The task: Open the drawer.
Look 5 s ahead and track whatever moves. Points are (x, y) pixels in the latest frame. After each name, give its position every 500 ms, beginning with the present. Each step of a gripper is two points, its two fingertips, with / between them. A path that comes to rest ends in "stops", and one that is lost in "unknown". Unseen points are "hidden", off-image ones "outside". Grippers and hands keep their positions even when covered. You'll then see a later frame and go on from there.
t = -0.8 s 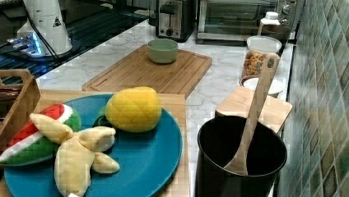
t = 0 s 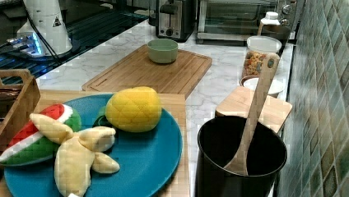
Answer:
black robot gripper: outside (148, 19)/(163, 12) (125, 41)/(140, 31) (108, 62)/(122, 49) (110, 77)/(121, 63) (112, 90)/(120, 75) (110, 94)/(121, 78) (106, 96)/(121, 83) (103, 98)/(120, 88) (98, 103)/(115, 92) (99, 102)/(114, 91)

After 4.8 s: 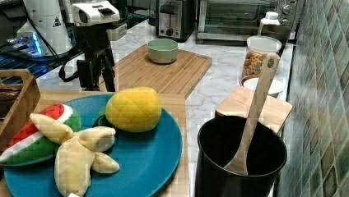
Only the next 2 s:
wooden drawer: hidden hidden (97, 113) (101, 101) (105, 88)
black robot gripper: (96, 107)/(112, 95) (103, 95)/(117, 86) (111, 83)/(122, 78) (116, 72)/(128, 67) (122, 62)/(135, 57)

